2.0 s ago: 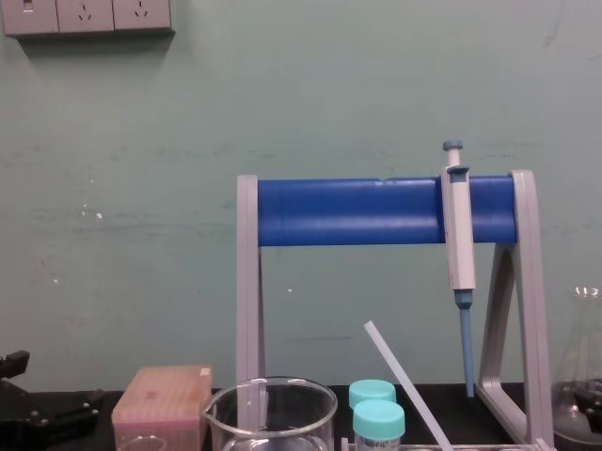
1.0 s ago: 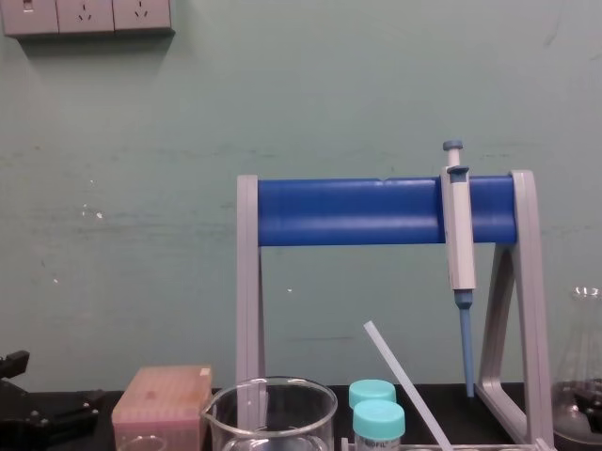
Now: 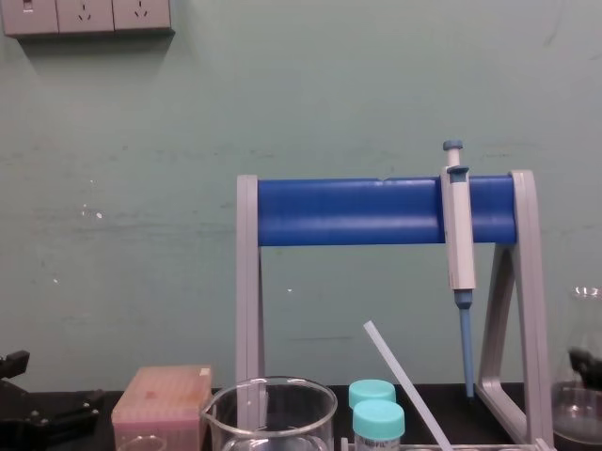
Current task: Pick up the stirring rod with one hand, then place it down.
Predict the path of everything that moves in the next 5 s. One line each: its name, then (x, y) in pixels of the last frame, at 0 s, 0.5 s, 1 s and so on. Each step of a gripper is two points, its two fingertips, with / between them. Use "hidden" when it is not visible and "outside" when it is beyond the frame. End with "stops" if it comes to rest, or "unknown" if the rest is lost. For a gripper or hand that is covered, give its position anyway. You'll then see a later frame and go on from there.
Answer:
white stirring rod: (440, 438) (440, 438) (440, 438) (440, 438) (440, 438) (440, 438) (442, 437) (443, 425) (454, 382) (481, 314) (508, 112)
right gripper: (571, 359)/(600, 346) (431, 286)/(478, 280) (348, 302)/(401, 288) (339, 364)/(391, 338) (341, 380)/(393, 350) (348, 378)/(388, 356) (364, 371)/(378, 362) (371, 353)/(380, 347) (393, 296)/(401, 290) (427, 217)/(435, 212) (471, 25)/(481, 23)

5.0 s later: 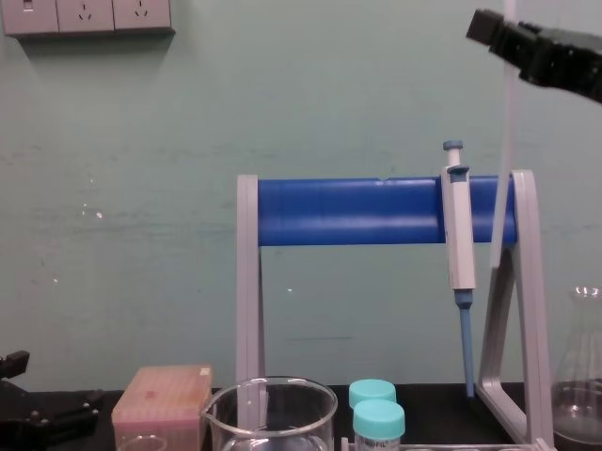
white stirring rod: (508, 112) (513, 108) (507, 119) (505, 124) (506, 127) (504, 139) (497, 197) (490, 255) (483, 312) (470, 362) (469, 408)
right gripper: (471, 25)/(481, 23) (476, 24)/(485, 22) (469, 38)/(478, 35) (467, 45)/(476, 41) (468, 47)/(477, 43) (465, 58)/(474, 54) (455, 109)/(464, 105) (445, 160)/(454, 156) (435, 220)/(444, 215) (419, 269)/(429, 263) (413, 319)/(421, 313)

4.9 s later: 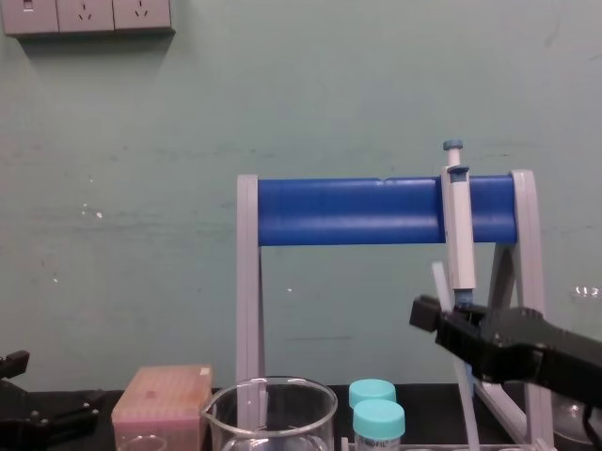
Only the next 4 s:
white stirring rod: (468, 402) (474, 429) (483, 431) (459, 434) (450, 435) stops
right gripper: (413, 313)/(421, 307) (412, 342)/(420, 336) (414, 345)/(422, 339) (398, 350)/(426, 333) (456, 336)/(506, 319) (556, 361)/(600, 346) (565, 387)/(600, 371) stops

